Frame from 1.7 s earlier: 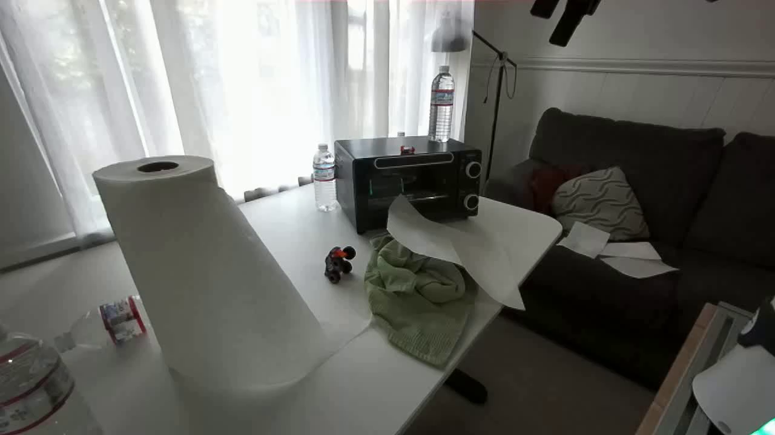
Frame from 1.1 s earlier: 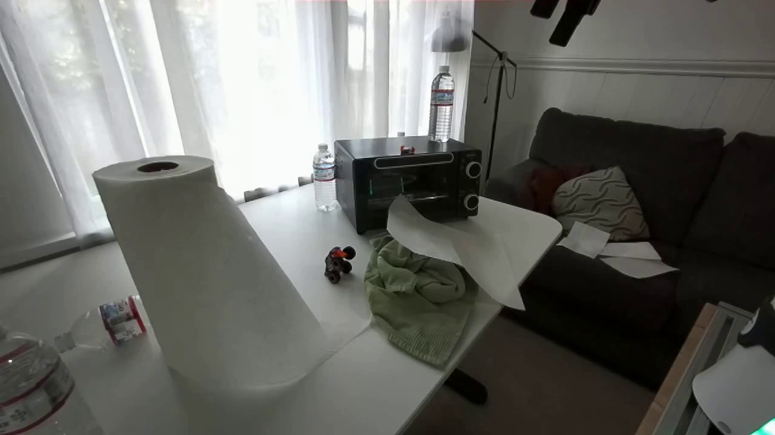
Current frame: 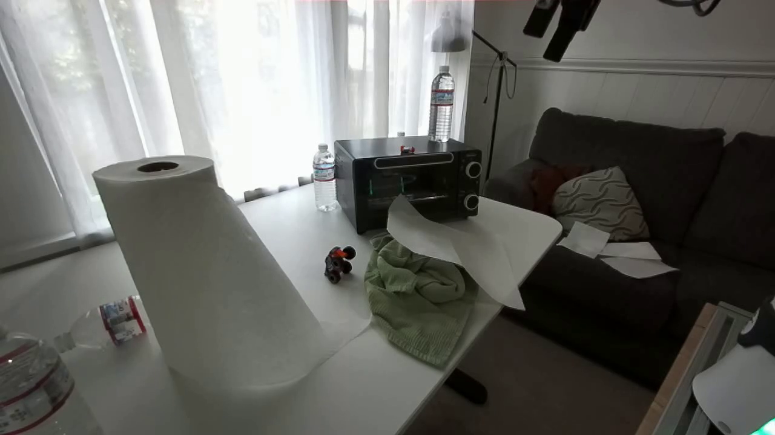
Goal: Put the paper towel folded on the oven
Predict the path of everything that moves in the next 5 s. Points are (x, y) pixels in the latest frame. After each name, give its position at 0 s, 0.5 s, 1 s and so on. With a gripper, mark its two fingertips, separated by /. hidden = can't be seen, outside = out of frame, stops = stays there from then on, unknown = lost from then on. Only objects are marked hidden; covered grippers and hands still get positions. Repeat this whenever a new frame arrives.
gripper: (550, 61)/(532, 40) (519, 135)/(491, 126) (512, 186)/(472, 179) (495, 213)/(453, 205) (480, 222)/(443, 212) (480, 222)/(443, 213) (481, 238)/(444, 230) (472, 249)/(442, 242) (455, 257)/(440, 254) (444, 252)/(442, 252) (450, 238)/(447, 237)

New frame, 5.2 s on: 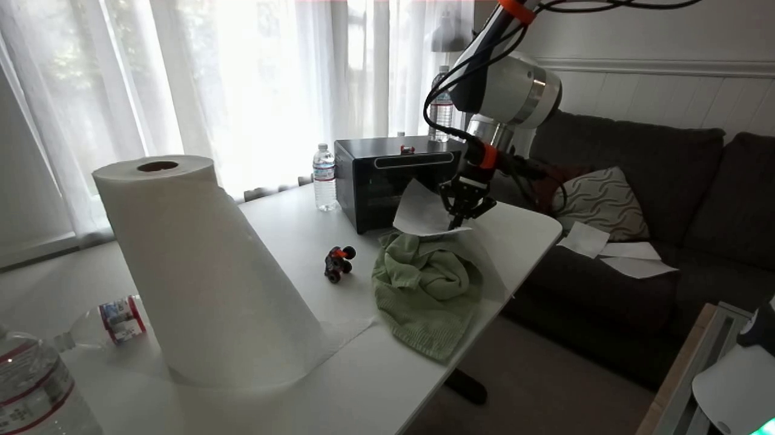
white paper towel sheet: (452, 228) (455, 221) (463, 237) (466, 240) (458, 213) (445, 167) (432, 121) (397, 77) (391, 82) (374, 93) (356, 102)
green cloth towel: (426, 291) (438, 284) stops
gripper: (455, 233)/(452, 232) (460, 216)/(457, 215) (470, 232)/(462, 230) (468, 240)/(466, 240) (473, 220)/(472, 219) (476, 165)/(475, 164) (455, 96)/(453, 94) (422, 50)/(421, 49) (419, 53)/(419, 52) (394, 68)/(393, 67) (369, 80)/(368, 79)

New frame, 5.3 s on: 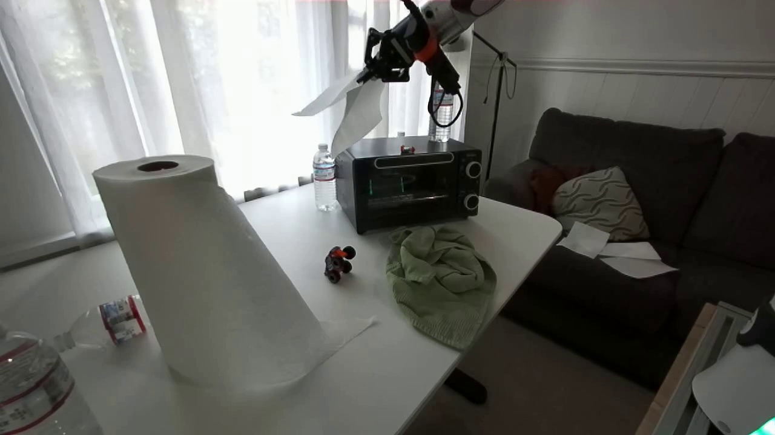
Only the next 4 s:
white paper towel sheet: (346, 108) (343, 112) (353, 121) (363, 130) (370, 137) (375, 142) stops
gripper: (359, 82)/(358, 81) (352, 88)/(352, 87) (363, 114)/(363, 114) (382, 124)/(381, 124) (401, 139)/(400, 139) (409, 140)/(398, 137) (411, 107)/(384, 102) (423, 95)/(397, 97) (434, 59)/(412, 63)

